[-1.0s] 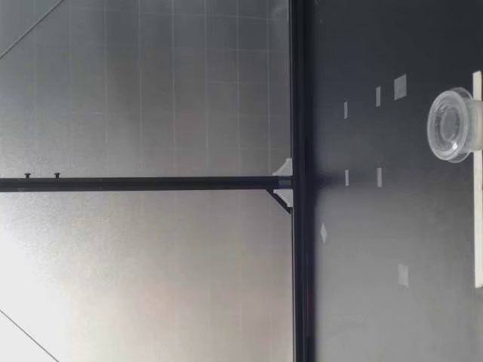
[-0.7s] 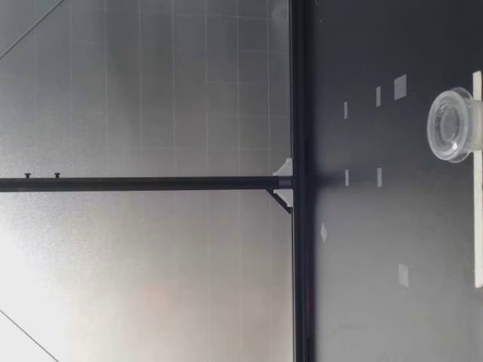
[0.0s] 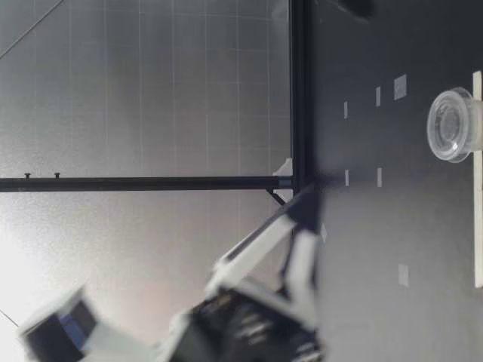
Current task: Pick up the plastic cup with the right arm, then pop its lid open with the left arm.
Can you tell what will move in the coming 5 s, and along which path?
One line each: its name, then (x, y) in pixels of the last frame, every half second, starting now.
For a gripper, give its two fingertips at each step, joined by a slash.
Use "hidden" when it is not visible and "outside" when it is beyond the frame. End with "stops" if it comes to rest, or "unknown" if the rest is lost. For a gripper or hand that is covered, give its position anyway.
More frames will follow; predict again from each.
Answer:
clear plastic cup: (458, 124) (458, 124) (458, 124) (457, 122) (457, 120) (454, 118) (462, 120) (465, 121) (466, 120) (199, 30) (215, 89)
clear plastic lid: (449, 125) (449, 125) (449, 125) (447, 122) (446, 120) (446, 124) (458, 137) (462, 139) (463, 138) (176, 37) (192, 95)
left gripper: (318, 183)/(312, 188) (374, 176)/(367, 181) (412, 152)/(404, 154) (429, 151)/(420, 153) (446, 150)/(437, 152) (469, 152)/(458, 153) (471, 150)/(461, 152) (472, 150)/(461, 152) (473, 151)/(463, 152) (309, 195)/(317, 198) (203, 159)/(297, 173)
right gripper: (392, 0)/(369, 15) (477, 72)/(448, 81) (481, 90)/(467, 94) (481, 98)/(465, 100) (481, 106)/(464, 107) (481, 109)/(463, 109) (481, 112)/(463, 114) (481, 114)/(466, 117) (481, 112)/(471, 113) (229, 20)/(232, 33) (247, 87)/(244, 107)

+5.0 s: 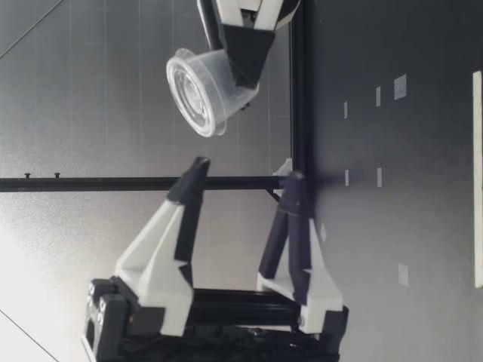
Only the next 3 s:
clear plastic cup: (215, 89) (245, 115) (282, 120) (321, 120) (350, 116) (238, 86) (224, 83)
clear plastic lid: (192, 95) (227, 123) (229, 134) (223, 141) hidden hidden hidden
left gripper: (203, 159)/(297, 173) (179, 157)/(277, 165) (154, 157)/(258, 163) (128, 158)/(240, 163) (108, 160)/(220, 157) (199, 173)/(236, 173) (239, 177)/(247, 180)
right gripper: (247, 87)/(244, 107) (278, 112)/(266, 123) (319, 120)/(300, 127) (362, 123)/(336, 127) (391, 126)/(364, 124) (267, 104)/(266, 113) (253, 100)/(255, 111)

